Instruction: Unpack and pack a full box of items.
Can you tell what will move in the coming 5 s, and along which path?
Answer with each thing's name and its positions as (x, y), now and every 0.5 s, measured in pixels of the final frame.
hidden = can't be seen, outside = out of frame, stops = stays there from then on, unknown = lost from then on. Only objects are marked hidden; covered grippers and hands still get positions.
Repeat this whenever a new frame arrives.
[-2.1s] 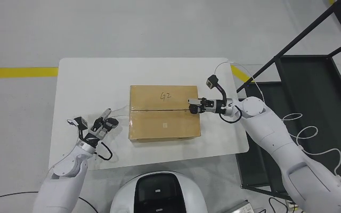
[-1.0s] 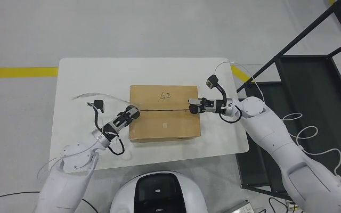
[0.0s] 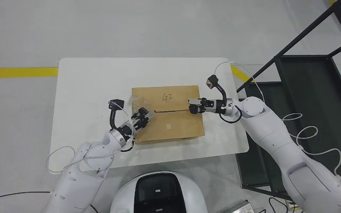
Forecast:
clear tape strip: (136, 103) (140, 104) (143, 106) (146, 108) (145, 107) (146, 107) (150, 108) stops
robot's left gripper: (147, 113) (152, 114) (168, 116) (157, 123) (127, 107) (139, 102) (160, 103) (175, 107) (167, 108) (140, 98) (143, 98)
robot's right gripper: (191, 105) (204, 100) (212, 97) (217, 94) (215, 94) (216, 94) (217, 95) (218, 95) (216, 94) (213, 94) (212, 94)

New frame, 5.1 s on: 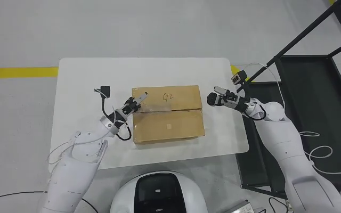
robot's left gripper: (140, 98) (161, 96) (180, 98) (149, 98) (120, 109) (92, 114) (119, 119) (152, 117) (167, 104) (166, 90) (166, 91)
robot's right gripper: (213, 94) (215, 93) (220, 93) (210, 95) (189, 97) (172, 110) (188, 105) (211, 98) (221, 96) (220, 98) (216, 98)

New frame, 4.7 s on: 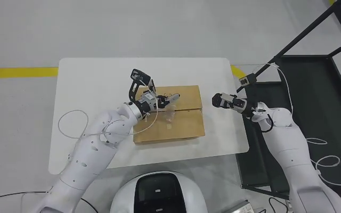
robot's left gripper: (166, 90) (172, 100) (176, 108) (178, 105) (180, 104) (184, 102) (177, 98) (183, 101) (183, 103) (183, 101) (179, 100)
robot's right gripper: (219, 98) (215, 98) (214, 100) (216, 100) (215, 100) (216, 99) (212, 100) stops

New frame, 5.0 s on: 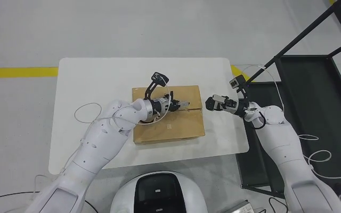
clear tape strip: (161, 108) (161, 108) (161, 109) (161, 109) (161, 109) (161, 109) (163, 109) (166, 108) (169, 108) stops
robot's left gripper: (179, 100) (178, 100) (176, 101) (175, 103) (173, 105) (176, 107) (187, 106) (201, 106) (207, 105) (212, 98) (201, 89)
robot's right gripper: (211, 100) (211, 101) (211, 102) (210, 102) (209, 102) (210, 102) (212, 102) (223, 97) (245, 94) (239, 93) (229, 95)

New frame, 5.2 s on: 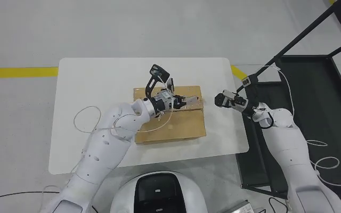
robot's left gripper: (185, 90) (140, 96) (135, 102) (133, 104) (133, 105) (133, 106) (126, 104) (104, 102) (73, 104) (68, 104) (68, 104)
robot's right gripper: (221, 96) (209, 97) (200, 94) (188, 90) (187, 95) (191, 101) (182, 98) (154, 105) (140, 108) (133, 111) (141, 108)

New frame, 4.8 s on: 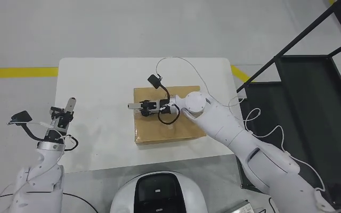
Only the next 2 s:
robot's left gripper: (65, 105) (71, 103) (75, 103) (79, 100) (79, 100)
robot's right gripper: (136, 109) (150, 105) (165, 102) (179, 101) (197, 97)

